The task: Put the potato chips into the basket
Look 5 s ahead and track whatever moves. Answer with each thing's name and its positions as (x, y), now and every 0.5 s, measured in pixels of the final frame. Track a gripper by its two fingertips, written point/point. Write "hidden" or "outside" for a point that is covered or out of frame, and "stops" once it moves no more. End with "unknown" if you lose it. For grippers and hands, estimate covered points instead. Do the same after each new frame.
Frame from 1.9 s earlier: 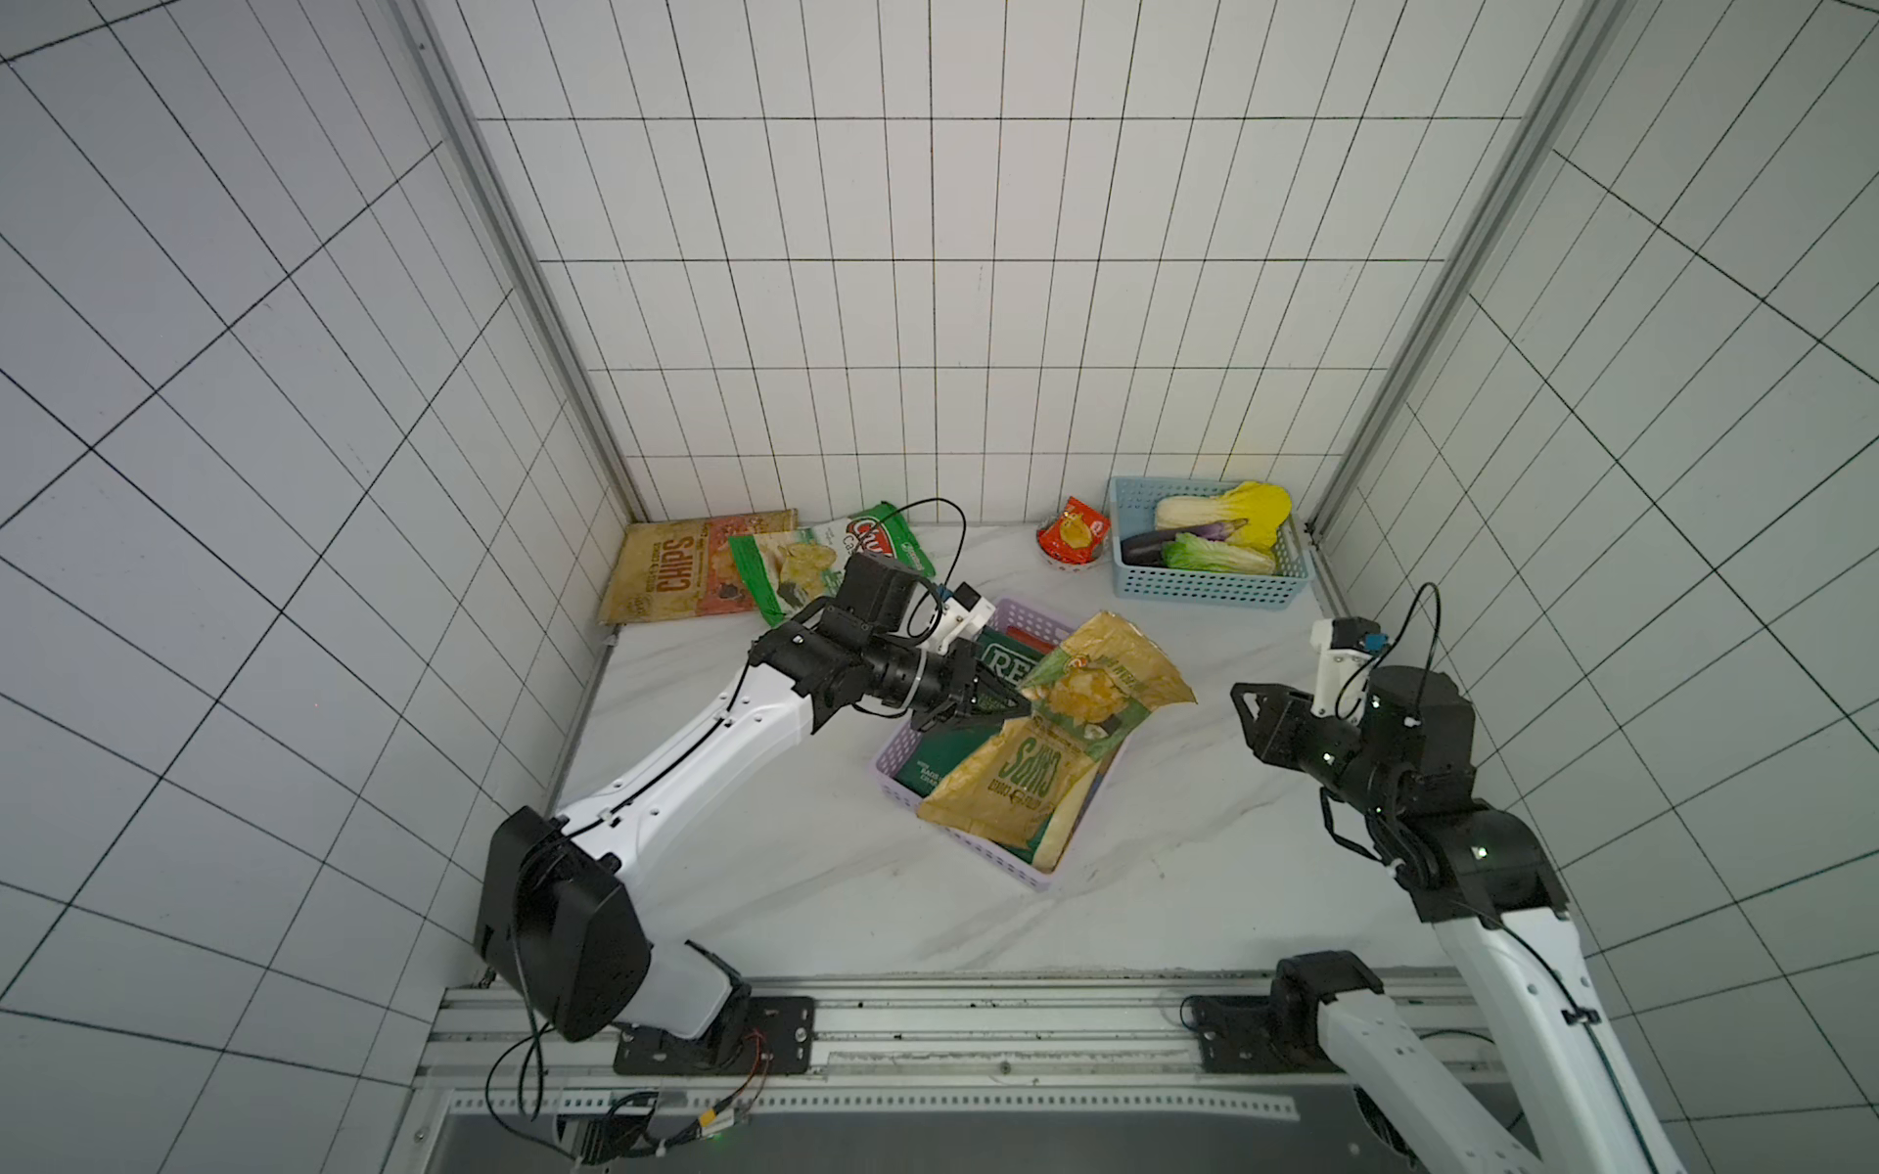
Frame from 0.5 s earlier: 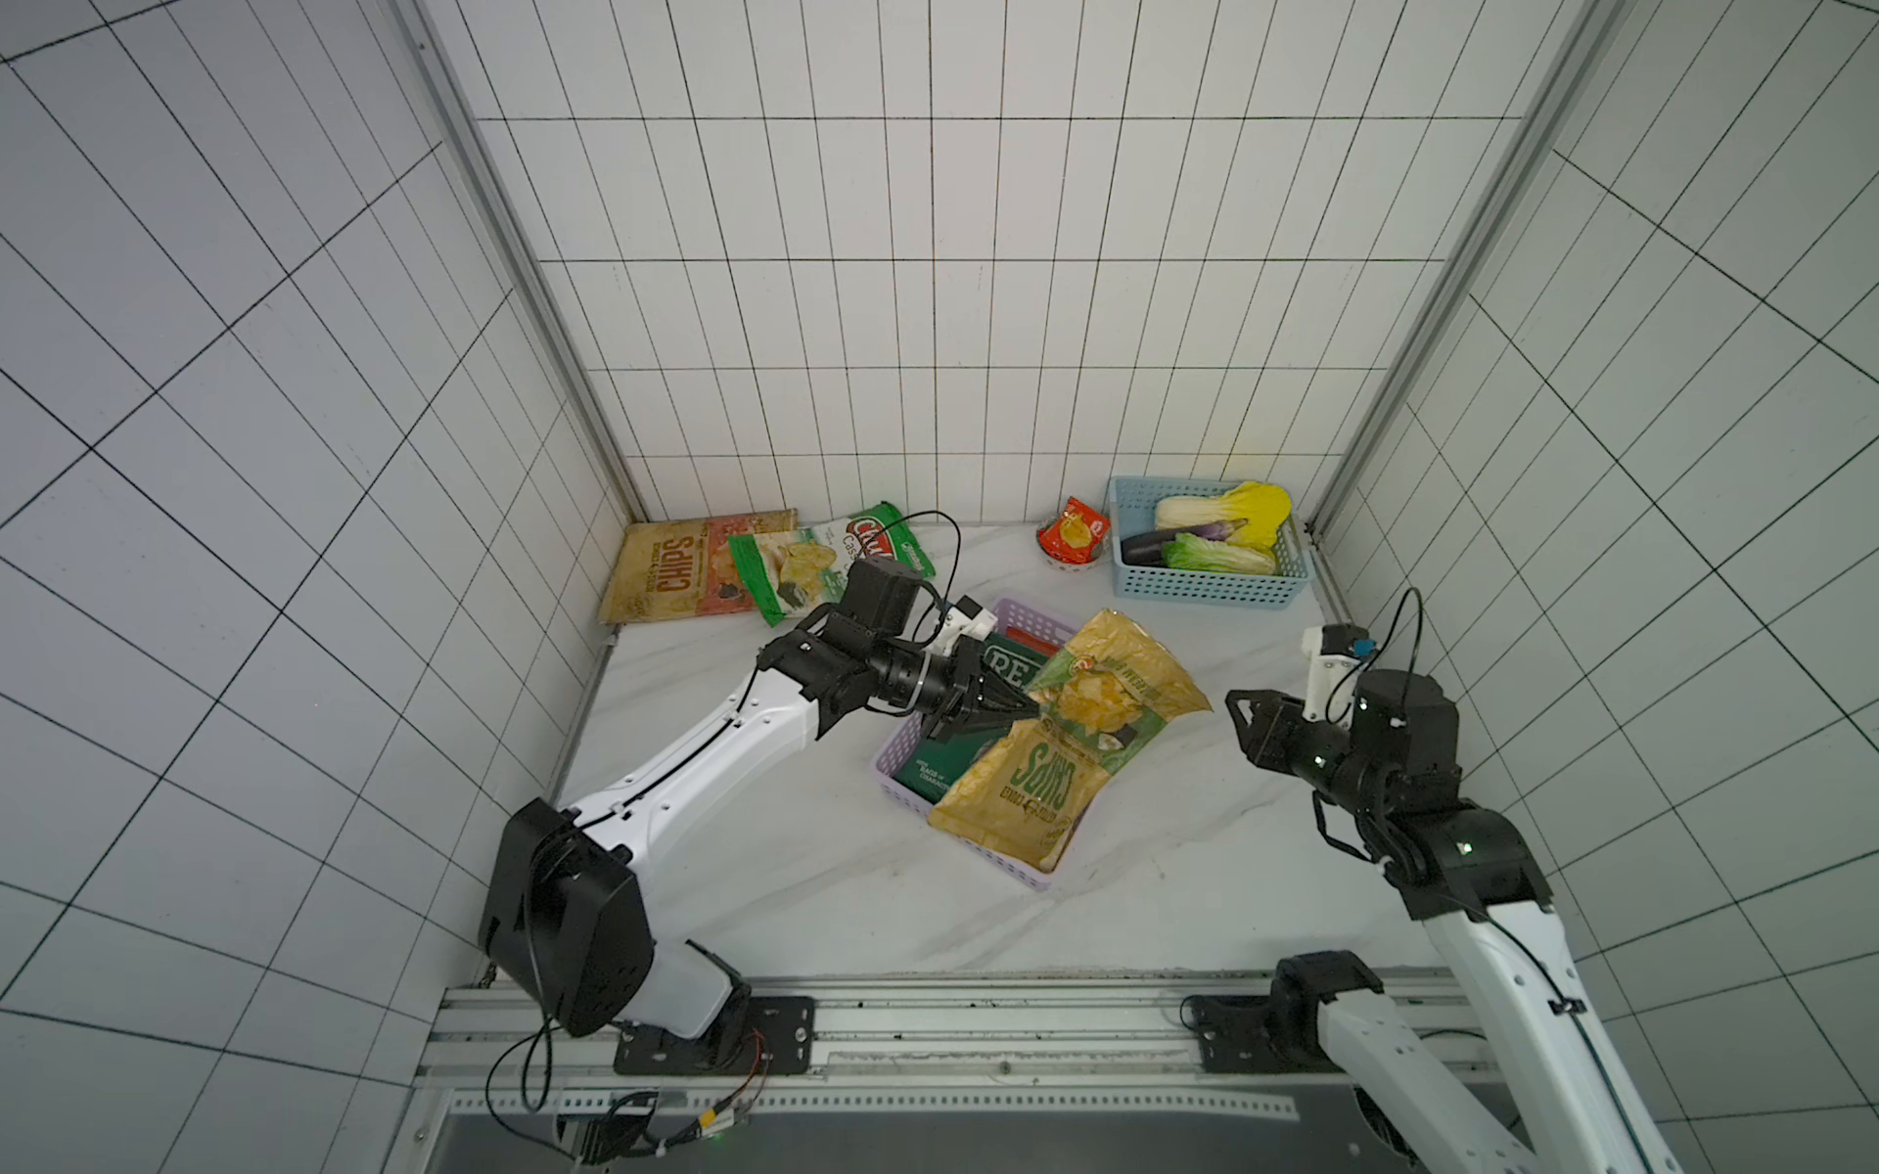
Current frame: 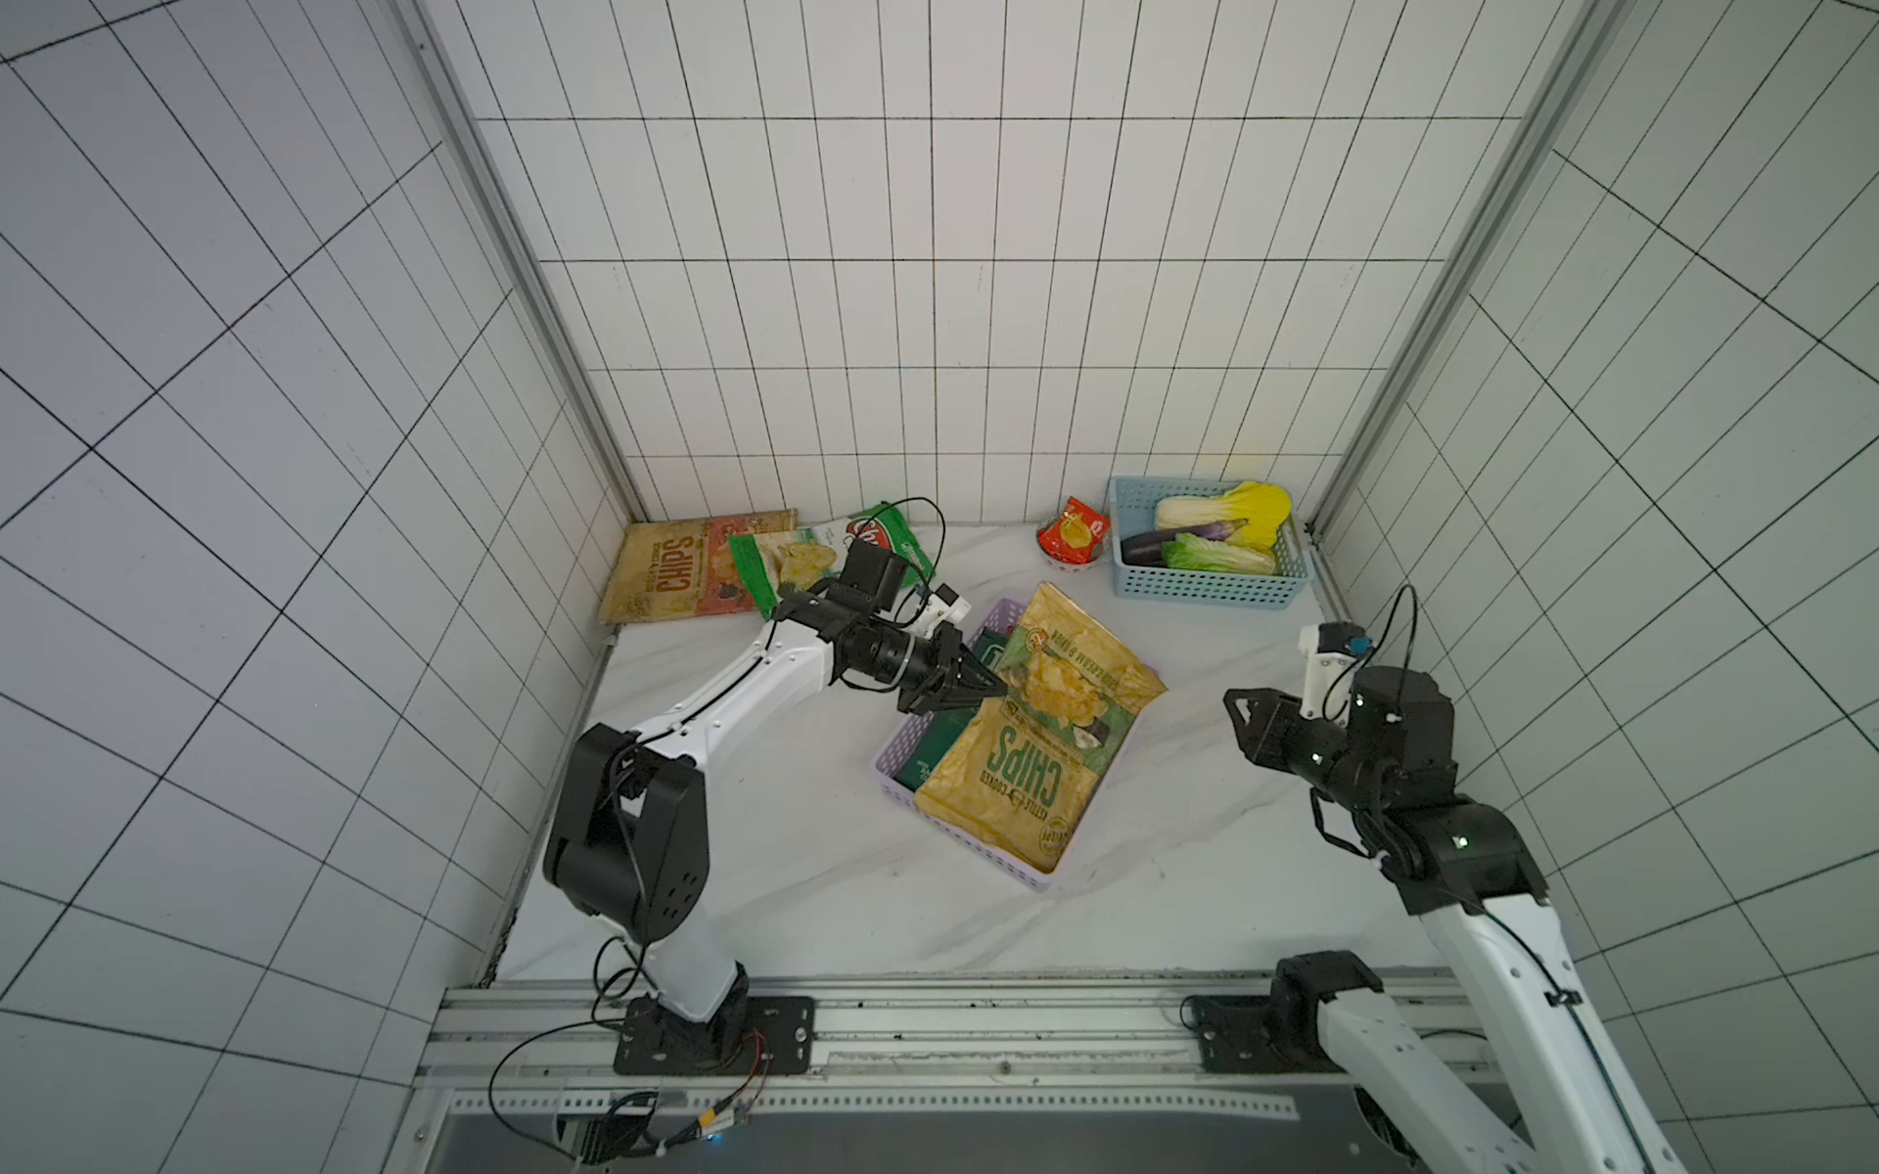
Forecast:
robot's left gripper: (997, 697)/(1003, 692) (917, 643)/(968, 634) (942, 699)/(960, 710) (931, 742)/(943, 750) (924, 744)/(937, 753) (866, 632)/(909, 651) (761, 612)/(807, 592) (754, 593)/(785, 564) (761, 599)/(789, 569) (748, 605)/(782, 573) (757, 614)/(787, 586)
robot's right gripper: (1226, 695)/(1248, 701) (1220, 695)/(1241, 701) (1104, 685)/(1123, 692) (1011, 613)/(1023, 622) (994, 611)/(1006, 621) (1007, 561)/(1021, 571) (1028, 584)/(1043, 592) (1054, 587)/(1070, 594) (1076, 614)/(1094, 619) (1076, 627)/(1094, 632) (1069, 629)/(1086, 635)

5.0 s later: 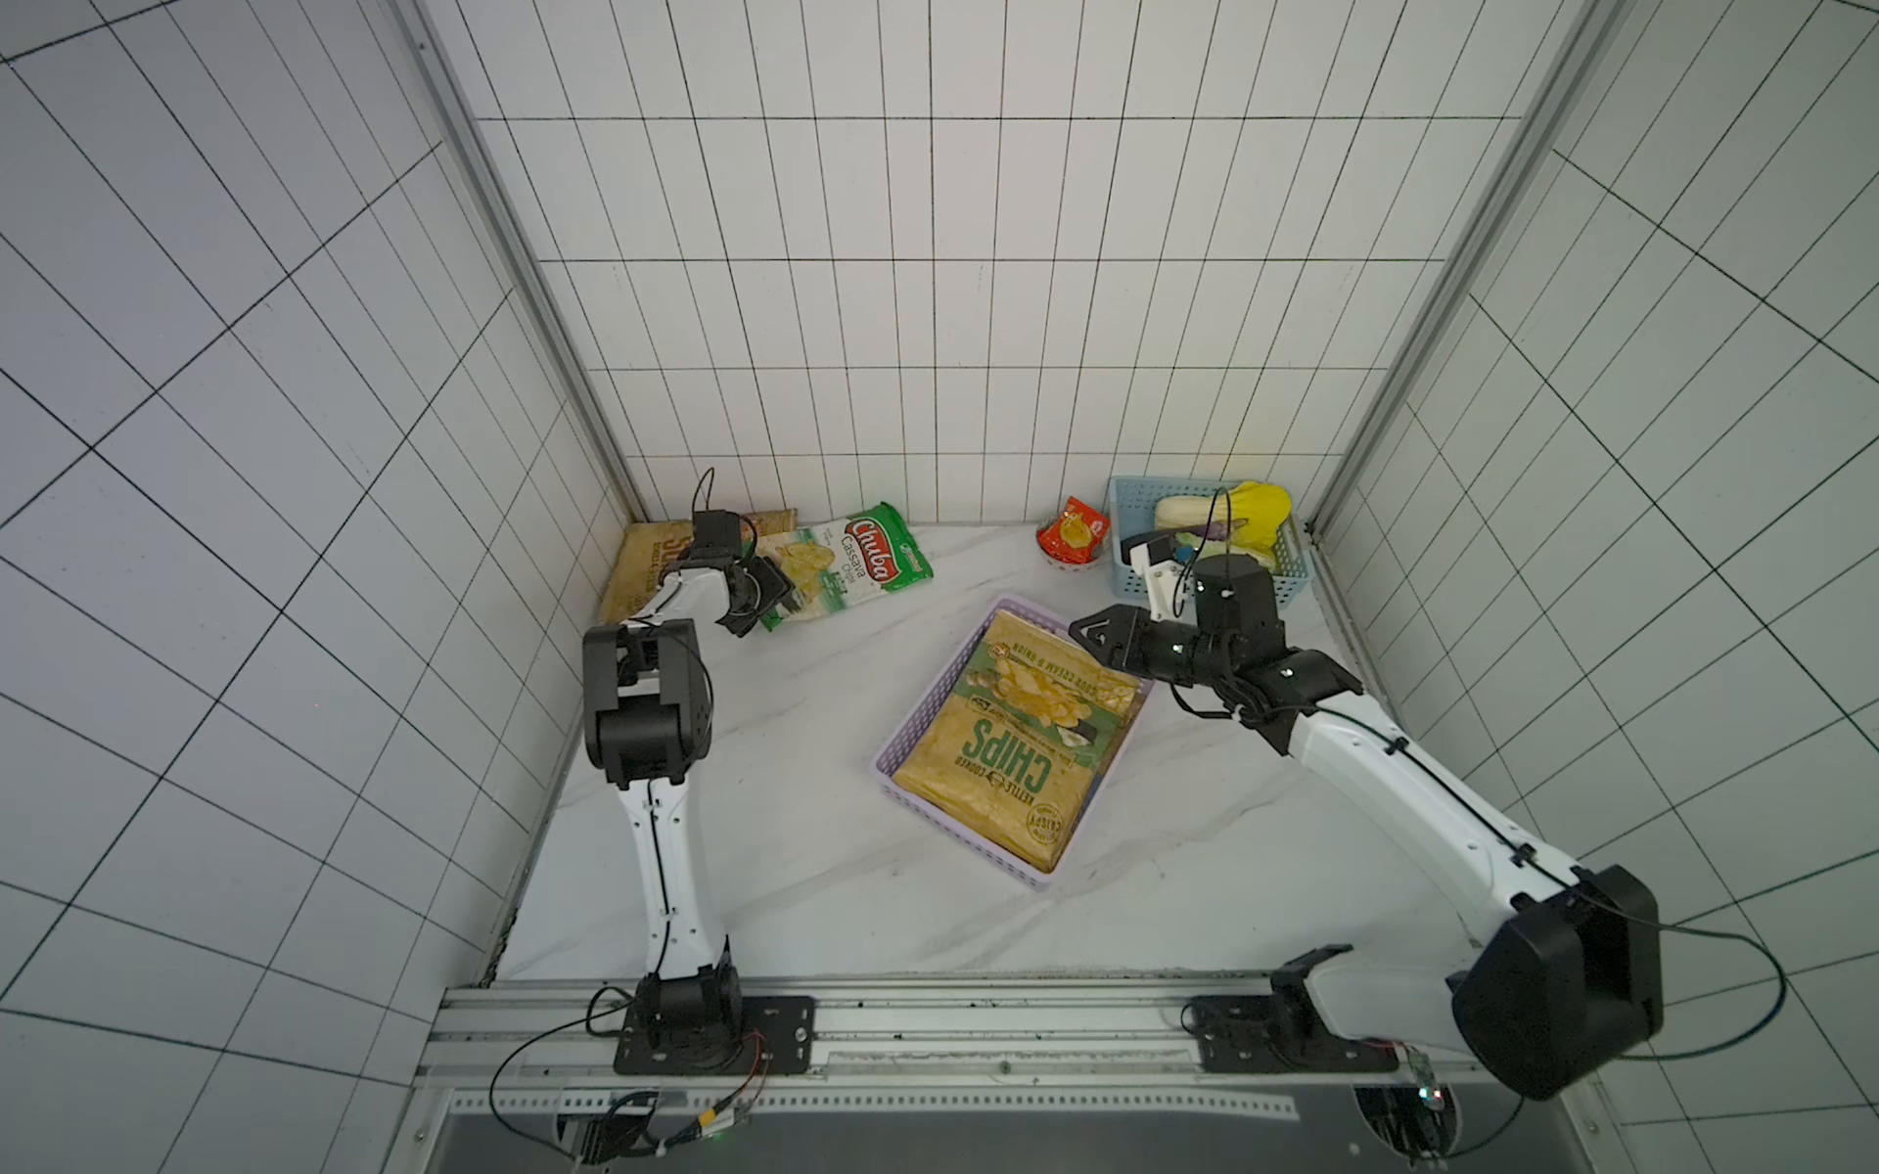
green and white Chuba chips bag: (837, 564) (842, 562) (836, 561) (812, 563) (855, 559) (915, 554) (975, 549) (1017, 587) (1030, 646) (1008, 682) (976, 694)
robot's left gripper: (757, 614)/(787, 586) (779, 602)/(780, 601) (784, 588)/(785, 587) (779, 551)/(780, 550) (774, 462)/(775, 461) (842, 438)/(843, 437) (991, 469)/(992, 469) (1052, 501)/(1054, 501) (1035, 620)/(1036, 620) (974, 661)/(1032, 699) (842, 593)/(909, 623)
robot's right gripper: (1069, 629)/(1086, 635) (1068, 628)/(1085, 634) (1064, 630)/(1080, 636) (1023, 650)/(1040, 655) (991, 643)/(1007, 648) (1016, 641)/(1032, 644) (1154, 646)/(1176, 650) (1183, 674)/(1207, 679) (1177, 679)/(1201, 685) (1113, 700)/(1137, 713) (1061, 691)/(1083, 706)

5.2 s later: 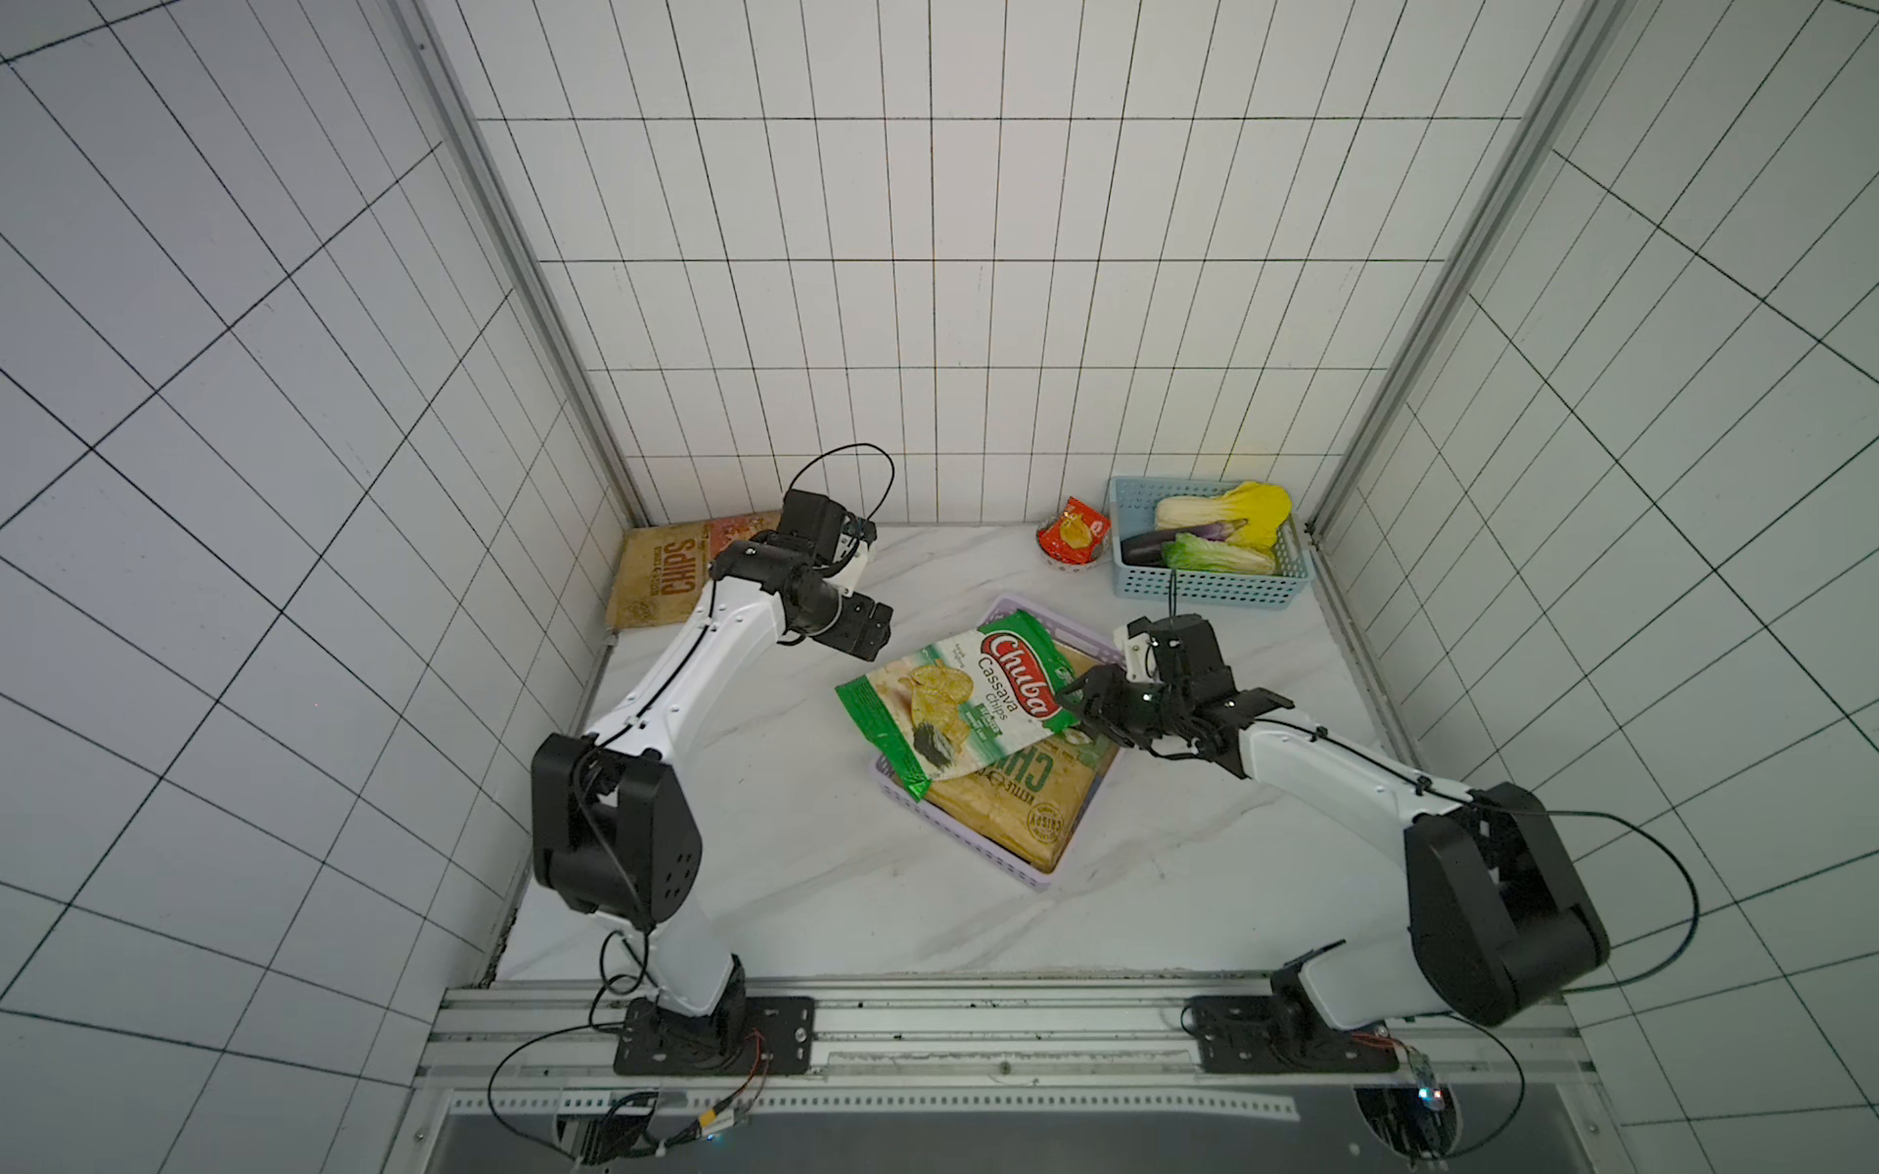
green and white Chuba chips bag: (963, 699) (963, 699) (963, 699) (961, 699) (982, 686) (1013, 669) (1011, 699) stops
robot's left gripper: (822, 615)/(881, 638) (821, 648)/(854, 664) (857, 690)/(887, 712) (851, 680)/(884, 702) (822, 664)/(860, 683) (819, 696)/(857, 713) (847, 625)/(879, 639) (867, 665)/(892, 680) (866, 687)/(893, 702) (825, 695)/(854, 704) (821, 696)/(852, 703)
robot's right gripper: (1054, 697)/(1075, 712) (1065, 689)/(1087, 702) (1068, 717)/(1092, 731) (1054, 718)/(1075, 734) (1075, 703)/(1077, 705) (1111, 658)/(1112, 659) (1112, 692)/(1114, 693) (1117, 681)/(1119, 682) (1109, 679)/(1119, 682) (1065, 689)/(1088, 692) (982, 754)/(1005, 755)

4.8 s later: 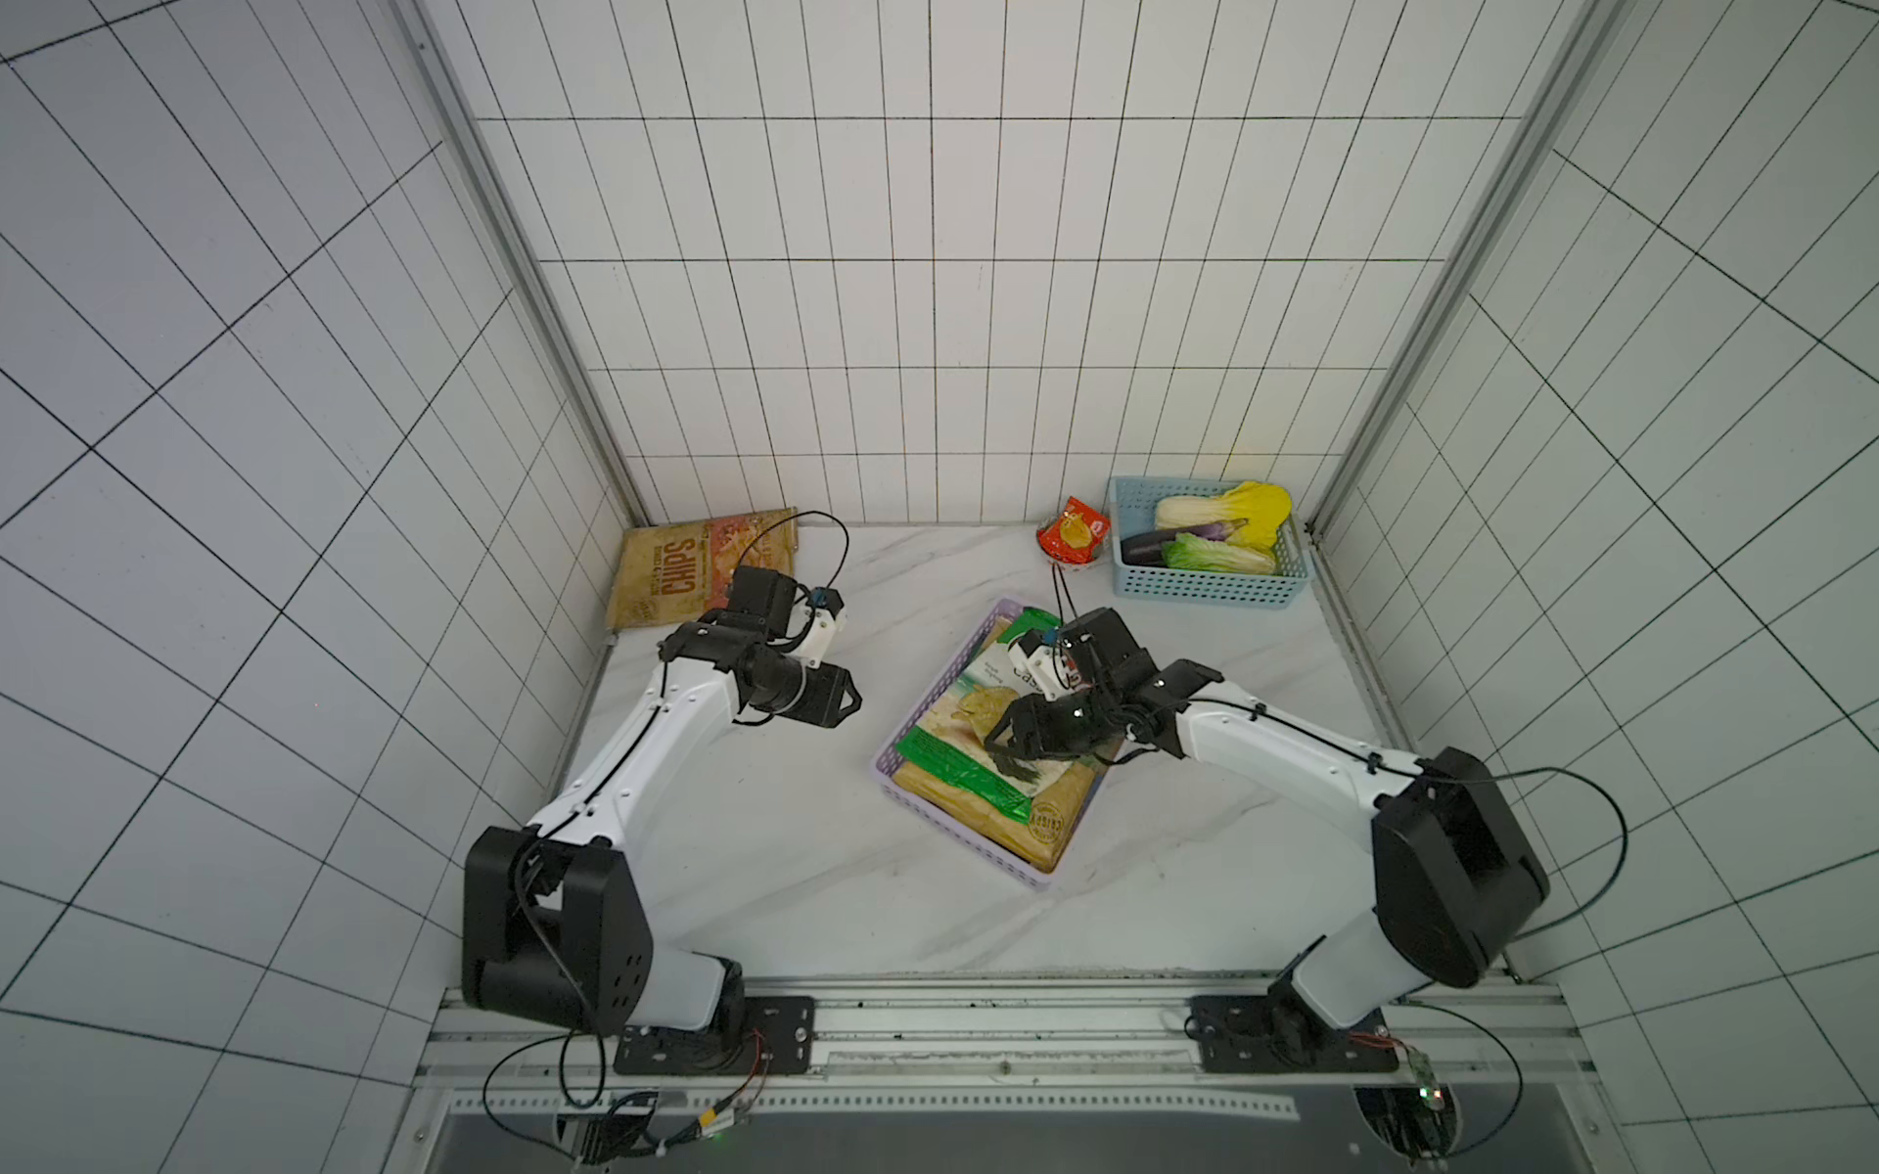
tan chips bag with red lettering: (705, 569) (705, 569) (705, 569) (705, 569) (703, 569) (698, 565) (713, 554) (752, 562) (790, 583) (818, 606) (846, 629)
robot's left gripper: (823, 697)/(854, 705) (814, 695)/(847, 701) (770, 594)/(814, 602) (771, 572)/(805, 588) (756, 581)/(786, 595) (763, 600)/(764, 600) (754, 564)/(756, 564) (734, 515)/(736, 516) (786, 540)/(788, 541) (813, 567)/(815, 568) (823, 581)/(825, 582)
robot's right gripper: (986, 744)/(1010, 746) (992, 767)/(1016, 766) (1010, 708)/(1037, 702) (1017, 694)/(1043, 688) (1021, 694)/(1048, 688) (1030, 690)/(1055, 685) (1037, 686)/(1062, 680) (1048, 677)/(1076, 665) (1005, 700)/(1026, 671) (929, 696)/(949, 663) (920, 690)/(932, 668)

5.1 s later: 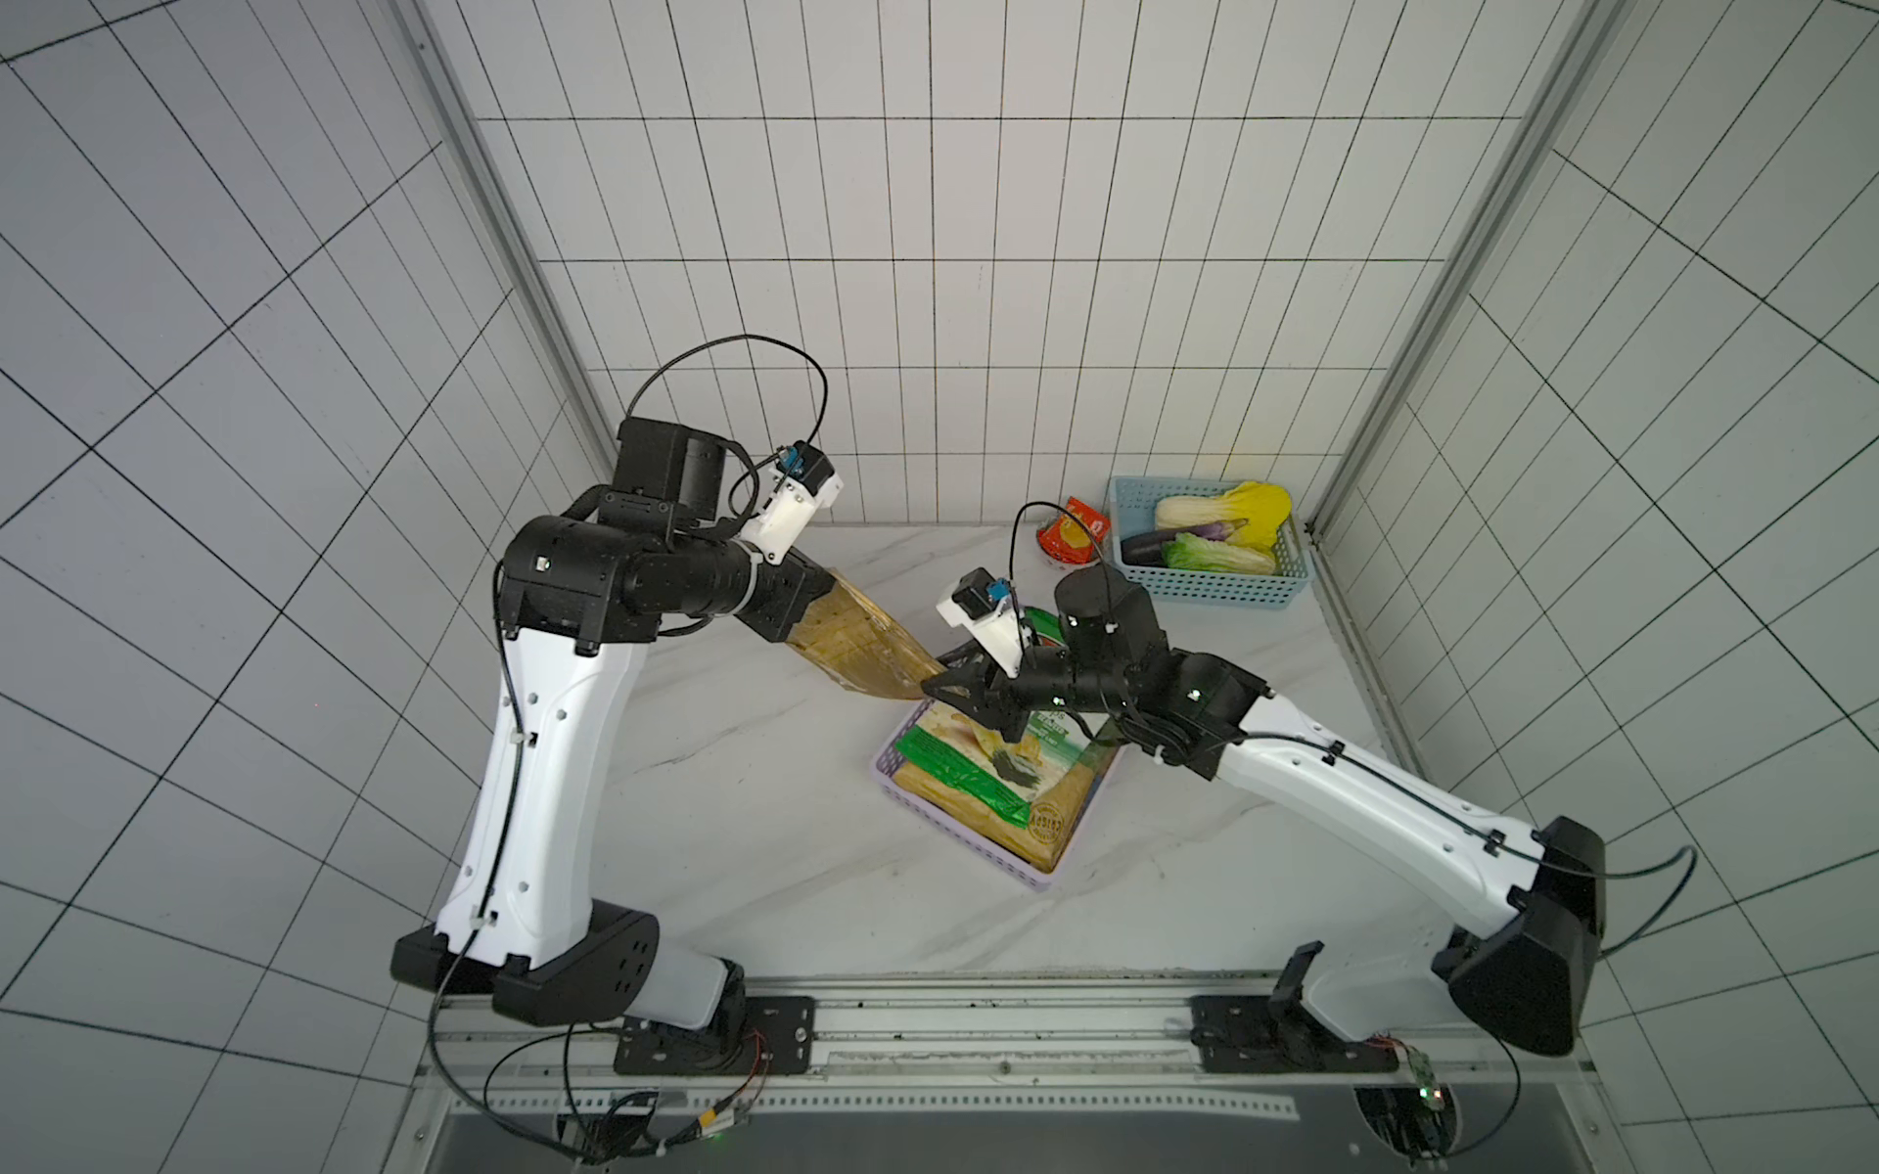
tan chips bag with red lettering: (851, 634) (894, 632) (945, 629) (1031, 614) (1048, 641) (1042, 665) (1034, 686) (1026, 706) (1018, 717) stops
robot's left gripper: (825, 583)/(827, 584) (834, 572)/(836, 574) (882, 569)/(884, 571) (974, 556)/(975, 557) (1001, 583)/(1003, 584) (973, 641)/(974, 642) (947, 682)/(948, 684) (907, 684)/(930, 710) (897, 633)/(921, 659) (936, 701)/(942, 707) (924, 748)/(932, 755)
robot's right gripper: (922, 686)/(932, 668) (945, 667)/(949, 659) (1011, 642)/(1017, 634) (1085, 631)/(1092, 624) (1108, 648)/(1115, 641) (1080, 707)/(1086, 701) (1062, 742)/(1069, 736) (1052, 766)/(1096, 723) (1027, 748)/(1059, 734) (1004, 764)/(1017, 761) (1003, 776)/(1018, 773)

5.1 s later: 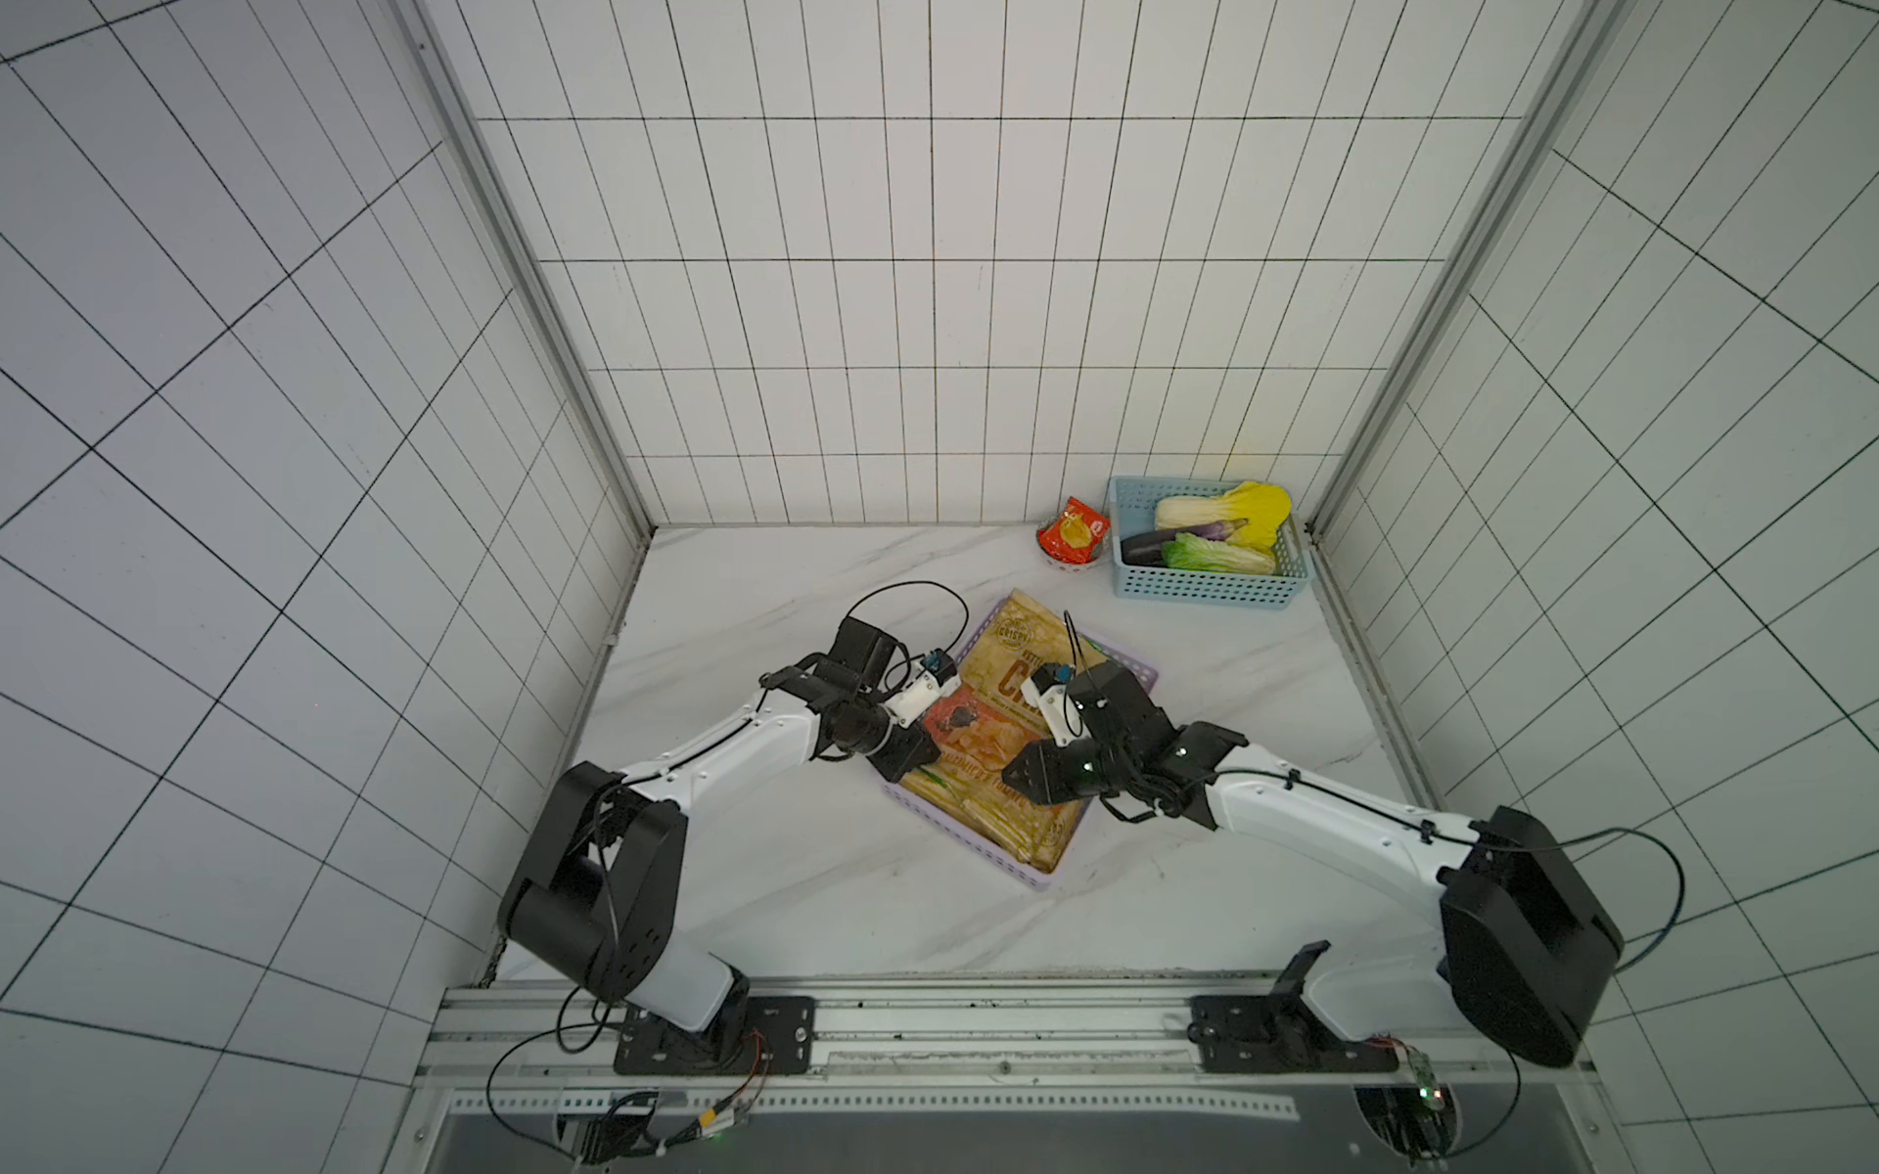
robot's left gripper: (927, 749)/(934, 756) (933, 758)/(941, 766) (933, 758)/(941, 767) (933, 760)/(940, 769) (926, 754)/(944, 775) (893, 653)/(939, 698) (795, 684)/(859, 705) (738, 662)/(808, 668) (730, 673)/(799, 671) (708, 666)/(777, 653) (708, 669)/(776, 655)
robot's right gripper: (1004, 776)/(1020, 773) (1024, 740)/(1043, 738) (1009, 614)/(1025, 618) (1003, 624)/(1017, 629) (1008, 615)/(1023, 620) (1052, 583)/(1074, 585) (1132, 702)/(1168, 703) (1170, 705)/(1216, 704) (1171, 709)/(1250, 702) (1203, 692)/(1287, 688) (1220, 708)/(1292, 715)

